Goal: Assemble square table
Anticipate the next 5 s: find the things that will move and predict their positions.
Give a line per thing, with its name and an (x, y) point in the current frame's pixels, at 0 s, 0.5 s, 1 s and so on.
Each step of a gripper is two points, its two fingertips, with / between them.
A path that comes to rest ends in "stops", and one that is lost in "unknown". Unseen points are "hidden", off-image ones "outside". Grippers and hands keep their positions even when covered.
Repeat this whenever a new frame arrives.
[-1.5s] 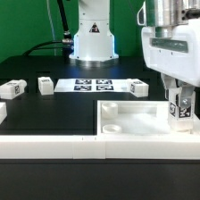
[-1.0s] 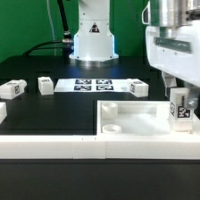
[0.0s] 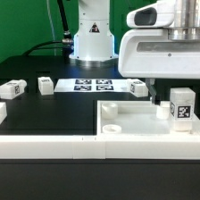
gripper: (161, 103)/outside (170, 104)/(194, 105) (176, 102)/(191, 106) (188, 104)/(191, 109) (182, 104)/(198, 111) (175, 105)/outside (168, 103)/outside (174, 103)/(194, 104) (172, 100)/(181, 105) (172, 100)/(179, 105) (168, 100)/outside

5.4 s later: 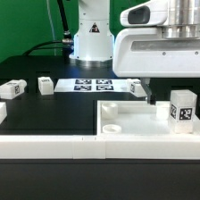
white tagged table leg: (183, 113) (178, 112) (179, 113) (183, 113) stops
gripper: (158, 103)/outside (166, 105)/(188, 105) (171, 103)/(187, 106) (173, 102)/(179, 107) (177, 102)/(177, 107) (178, 102)/(175, 107) (179, 96)/(180, 106) (178, 95)/(184, 105) (178, 78)/(194, 84) (177, 78)/(194, 84) (189, 65)/outside

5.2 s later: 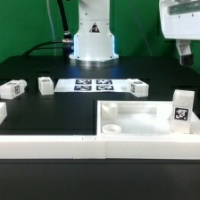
gripper: (189, 65)/outside (190, 70)/outside (182, 71)/outside (165, 73)/(198, 74) (155, 76)/(186, 75) (148, 78)/(175, 76) (144, 76)/(169, 74) (139, 76)/(164, 75) (134, 80)/(159, 78) (133, 83)/(156, 78) (131, 85)/(155, 83)

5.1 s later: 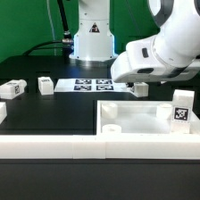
white tagged table leg: (138, 87) (138, 87) (138, 87) (138, 87) (135, 83) (131, 76) (129, 67) (126, 58) (123, 61) (116, 59) (114, 70)
gripper: (132, 85)/(155, 84) (130, 86)/(154, 85) (129, 87)/(152, 87) (134, 87)/(145, 87) (134, 87)/(144, 87) (124, 70)/(136, 70) (127, 73)/(139, 73) (122, 55)/(137, 55) (114, 58)/(131, 57) (105, 51)/(123, 50) (105, 58)/(124, 57)

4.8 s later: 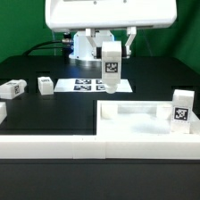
white tagged table leg: (112, 67) (117, 74) (121, 82) (118, 88) (114, 94) (112, 101) (114, 107) (114, 108) (115, 108) stops
gripper: (103, 58)/(121, 57) (111, 62)/(130, 62) (116, 71)/(134, 71) (116, 74)/(134, 74) (102, 78)/(120, 78) (105, 90)/(123, 91) (106, 98)/(124, 99) (107, 97)/(125, 98) (97, 97)/(135, 100) (96, 97)/(136, 100) (91, 88)/(132, 88)

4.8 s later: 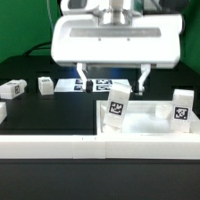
white tagged table leg: (116, 109) (116, 109) (115, 108) (114, 108) (111, 108) (111, 108) (112, 109) (109, 109) (109, 109) (111, 108) (112, 109)
gripper: (93, 93)/(134, 95) (96, 89)/(137, 88) (100, 100)/(141, 100) (108, 99)/(126, 101) (107, 100)/(119, 103) (115, 101)/(115, 105) (117, 100)/(119, 106) (105, 99)/(128, 105) (94, 98)/(130, 101) (103, 98)/(117, 101) (107, 98)/(108, 102)

